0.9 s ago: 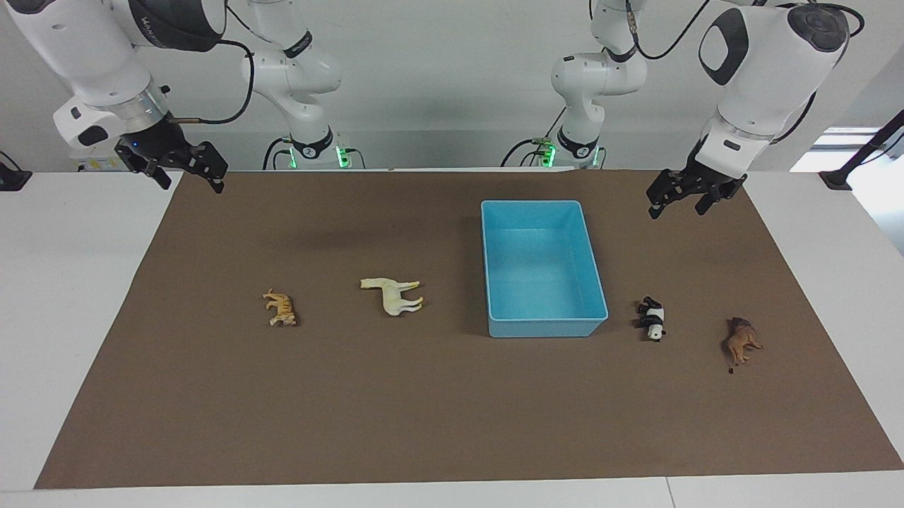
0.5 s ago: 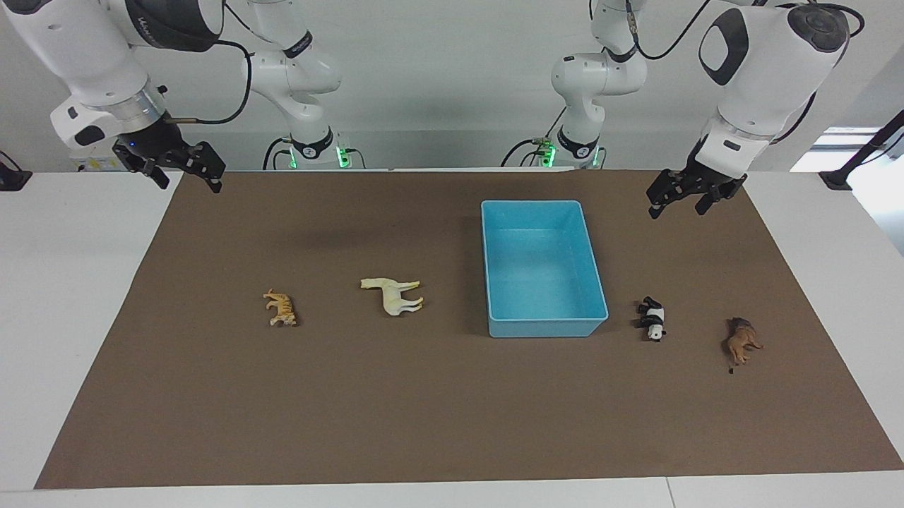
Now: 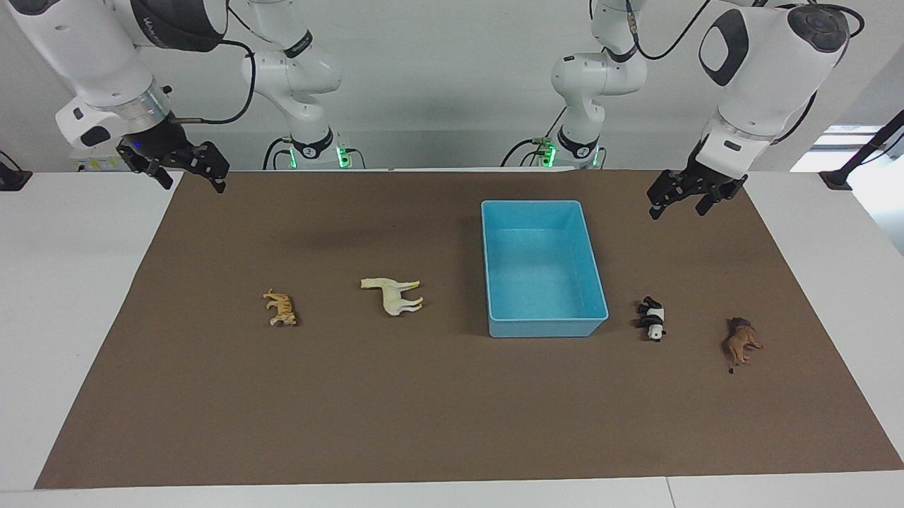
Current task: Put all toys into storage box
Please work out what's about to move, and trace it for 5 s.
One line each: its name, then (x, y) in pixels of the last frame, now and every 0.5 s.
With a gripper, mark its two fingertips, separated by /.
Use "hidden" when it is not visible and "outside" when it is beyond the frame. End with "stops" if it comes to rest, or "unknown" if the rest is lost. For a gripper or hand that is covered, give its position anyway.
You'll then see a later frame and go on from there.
orange toy tiger: (281, 308) (281, 308) (281, 308) (281, 308) (281, 308) (280, 310) (278, 312) (294, 268) (412, 209) (519, 206) (531, 232)
black and white toy panda: (653, 319) (653, 319) (653, 319) (653, 319) (654, 318) (664, 315) (633, 293) (572, 296) (552, 301) stops
robot's left gripper: (657, 216)/(700, 211) (675, 266)/(717, 260) (676, 326)/(716, 321) (648, 332)/(686, 329) (636, 326)/(673, 324) (647, 325)/(669, 323) (640, 299)/(663, 293) (554, 293)/(584, 284) (662, 295)/(706, 290) (760, 323)/(807, 322) (737, 337)/(779, 336)
robot's right gripper: (171, 186)/(220, 189) (206, 234)/(254, 232) (246, 305)/(290, 298) (256, 321)/(298, 314) (259, 317)/(299, 308) (274, 316)/(290, 313) (277, 318)/(291, 315) (273, 275)/(289, 271) (405, 218)/(421, 216) (519, 218)/(533, 215) (514, 234)/(540, 232)

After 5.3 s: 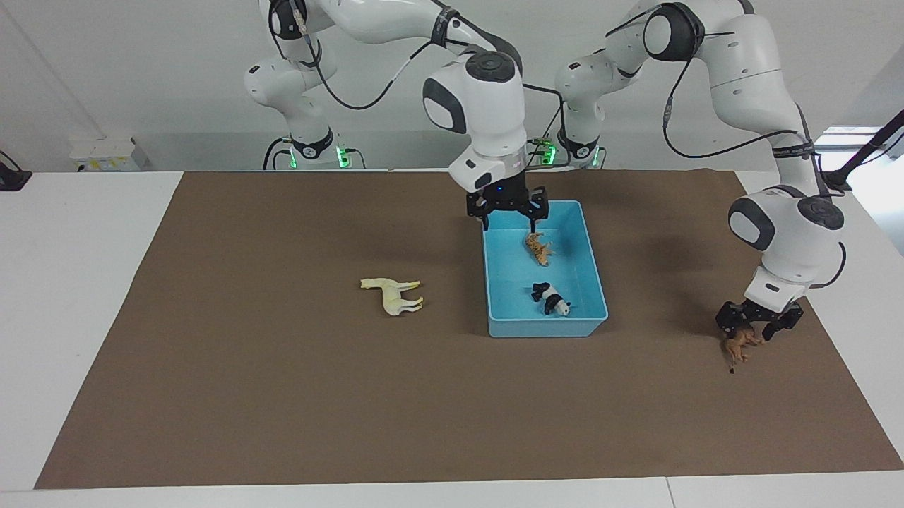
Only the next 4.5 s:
cream toy horse: (393, 295) (393, 295) (393, 296) (396, 296) (404, 294) (436, 274) (493, 252) (521, 255) stops
brown toy lion: (740, 340) (738, 340) (687, 322) (577, 290) (568, 284) stops
robot's left gripper: (732, 336)/(770, 335) (736, 337)/(755, 336) (680, 314)/(699, 309) (565, 282)/(587, 276) (604, 241)/(644, 226) (653, 197)/(696, 186) (647, 166)/(692, 159) (653, 177)/(697, 172) stops
robot's right gripper: (490, 229)/(533, 231) (394, 284)/(438, 286) (371, 296)/(411, 296) (370, 301)/(408, 299) (377, 307)/(409, 306) (414, 284)/(432, 284) (523, 246)/(541, 243) (495, 231)/(538, 231) (313, 258)/(365, 252) (204, 244)/(257, 241)

